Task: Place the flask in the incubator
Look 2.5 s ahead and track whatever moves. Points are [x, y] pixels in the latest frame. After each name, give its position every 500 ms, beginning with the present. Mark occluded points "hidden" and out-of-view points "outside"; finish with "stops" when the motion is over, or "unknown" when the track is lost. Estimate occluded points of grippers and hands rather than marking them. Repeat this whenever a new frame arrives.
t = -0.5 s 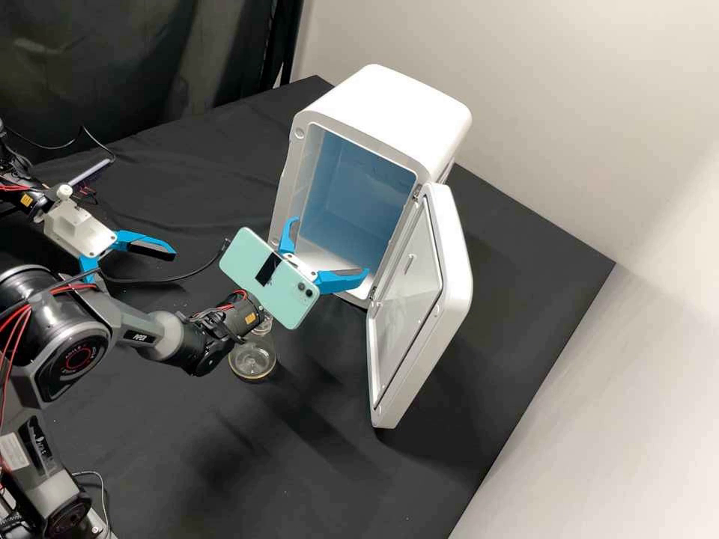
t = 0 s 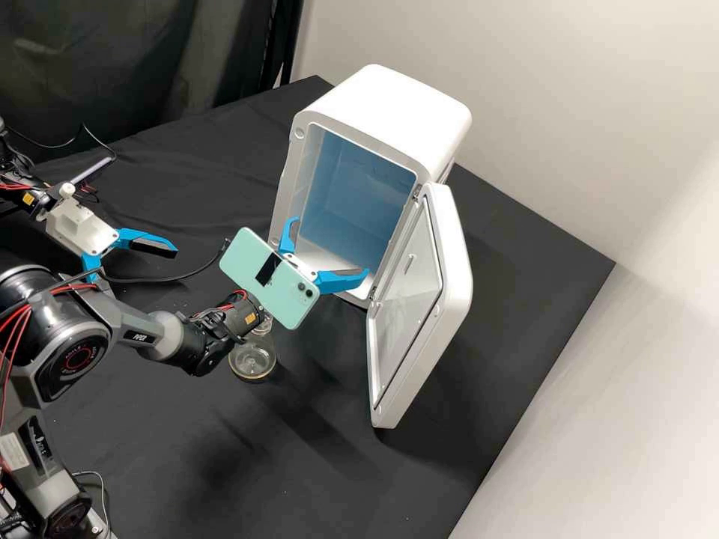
robot's right gripper: [335, 258] [320, 284] [263, 309] [246, 325] [278, 332] [273, 338]

